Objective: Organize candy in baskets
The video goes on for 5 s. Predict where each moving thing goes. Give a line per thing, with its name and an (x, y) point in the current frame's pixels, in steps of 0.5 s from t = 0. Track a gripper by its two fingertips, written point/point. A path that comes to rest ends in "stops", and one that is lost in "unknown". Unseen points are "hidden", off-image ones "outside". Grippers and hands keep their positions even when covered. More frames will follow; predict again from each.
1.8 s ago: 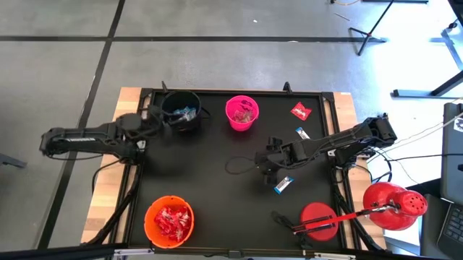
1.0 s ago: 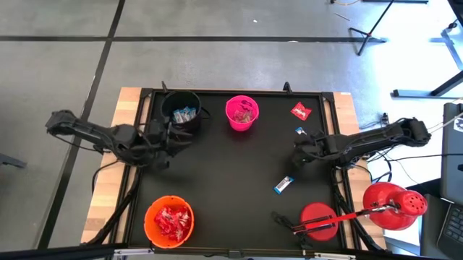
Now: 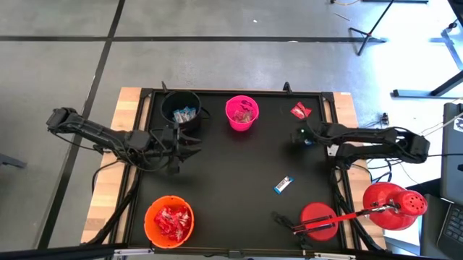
blue and white candy bar: (304, 136) (293, 137) (282, 138) (271, 139) (264, 139) (249, 143) (237, 144) (231, 143) (228, 145) (220, 139) (201, 124)
left gripper: (203, 141)/(202, 149) (204, 142)/(203, 150) (205, 142)/(205, 151) (209, 144)/(209, 152) (221, 150)/(222, 157) (231, 150)/(232, 158) (237, 149)/(238, 157) (235, 147)/(235, 152) (232, 147)/(232, 150) (222, 141)/(223, 143) (200, 125)/(202, 128)
right gripper: (300, 140)/(305, 133) (290, 140)/(293, 134) (279, 139)/(281, 135) (269, 138)/(269, 135) (260, 137)/(261, 134) (246, 142)/(246, 139) (233, 144)/(234, 141) (227, 143)/(228, 139) (225, 146)/(227, 139) (231, 148)/(234, 136) (239, 146)/(244, 134)

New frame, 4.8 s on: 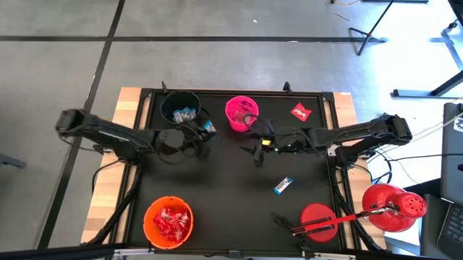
blue and white candy bar: (209, 129) (189, 117) (175, 110) (183, 114) stops
blue and white candy bar: (284, 185) (284, 185) (284, 185) (284, 185) (284, 185) (284, 185) (284, 185) (276, 182) (265, 179) hidden hidden
left gripper: (208, 130)/(211, 132) (188, 118)/(190, 121) (175, 109)/(175, 112) (183, 113)/(182, 119) (188, 132)/(187, 141) (196, 156)/(195, 166) (206, 160)/(204, 169) (213, 158)/(212, 166) (220, 155)/(220, 162) (225, 157)/(225, 164) (229, 160)/(230, 166)
right gripper: (239, 146)/(244, 134) (239, 146)/(244, 134) (240, 147)/(244, 135) (247, 162)/(249, 149) (267, 185)/(265, 172) (283, 189)/(279, 180) (284, 187)/(282, 183) (277, 184)/(276, 181) (267, 181)/(267, 178) (264, 179)/(264, 176) (262, 177)/(262, 174)

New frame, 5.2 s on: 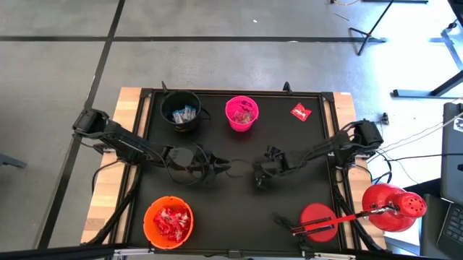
blue and white candy bar: hidden hidden (256, 177) (253, 178) (251, 179) (250, 178) (250, 179) (248, 177) (243, 173) (239, 170) (237, 170)
right gripper: (260, 176)/(260, 173) (259, 176)/(258, 173) (257, 176)/(256, 173) (256, 177)/(255, 174) (254, 177)/(253, 174) (252, 176)/(251, 174) (252, 177)/(251, 174) (249, 176)/(248, 173) (244, 173)/(244, 170) (240, 171)/(240, 169) (238, 172)/(238, 169)

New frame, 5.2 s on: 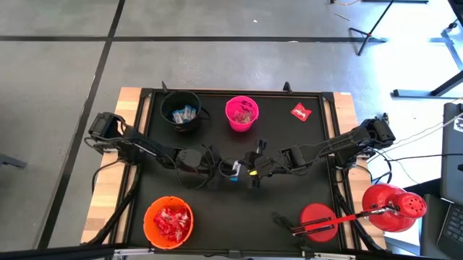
blue and white candy bar: (236, 170) (234, 170) (234, 168) (222, 139) (207, 128) (192, 117) (186, 113) stops
left gripper: (236, 168)/(236, 173) (236, 169)/(236, 171) (235, 167)/(235, 169) (223, 139)/(223, 142) (207, 126)/(206, 130) (191, 113)/(190, 119) (189, 104)/(188, 110) (194, 112)/(192, 119) (196, 126)/(194, 133) (203, 134)/(203, 142) (211, 147)/(210, 155)
right gripper: (237, 173)/(237, 169) (234, 176)/(236, 163) (235, 177)/(237, 163) (241, 174)/(242, 162) (242, 174)/(243, 162) (243, 174)/(244, 162) (246, 172)/(247, 160) (260, 157)/(263, 145) (280, 140)/(286, 130) (293, 129)/(302, 121) (294, 121)/(304, 113)

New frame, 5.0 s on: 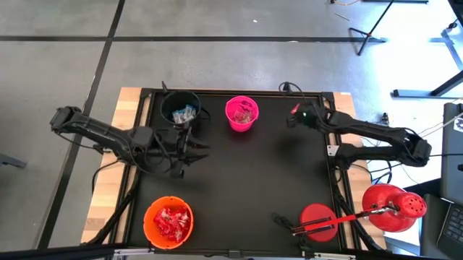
red candy packet: (301, 111) (301, 111) hidden (299, 112) (293, 117) (277, 138) (271, 147) (269, 148) (266, 150) (261, 153) (250, 160)
left gripper: (211, 147)/(210, 155) (211, 149)/(210, 158) (211, 153)/(210, 161) (215, 155)/(215, 163) (215, 156)/(215, 163) (215, 155)/(215, 163) (215, 155)/(215, 163) (215, 155)/(215, 162) (217, 157)/(217, 164) (220, 160)/(220, 167) (221, 160)/(221, 167)
right gripper: (294, 121)/(304, 113) (294, 117)/(305, 110) (296, 115)/(303, 110) (297, 114)/(300, 112) (292, 119)/(294, 117) (278, 139)/(279, 137) (271, 148)/(273, 146) (270, 150)/(271, 148) (267, 152)/(268, 150) (263, 155)/(263, 152) (251, 163)/(251, 160)

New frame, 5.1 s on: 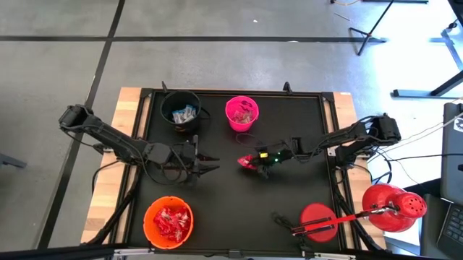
red candy packet: (247, 162) (237, 165) (236, 165) (235, 170) (233, 174) stops
left gripper: (221, 160)/(221, 167) (221, 161)/(221, 168) (225, 168)/(224, 177) (226, 171)/(225, 180) (227, 170)/(227, 180) (229, 169)/(229, 180) (231, 169)/(230, 180) (231, 168)/(231, 179) (230, 169)/(229, 179) (225, 168)/(225, 178) (224, 157)/(225, 168)
right gripper: (249, 164)/(249, 161) (239, 168)/(239, 165) (238, 167)/(238, 164) (237, 172)/(237, 169) (235, 176)/(235, 173) stops

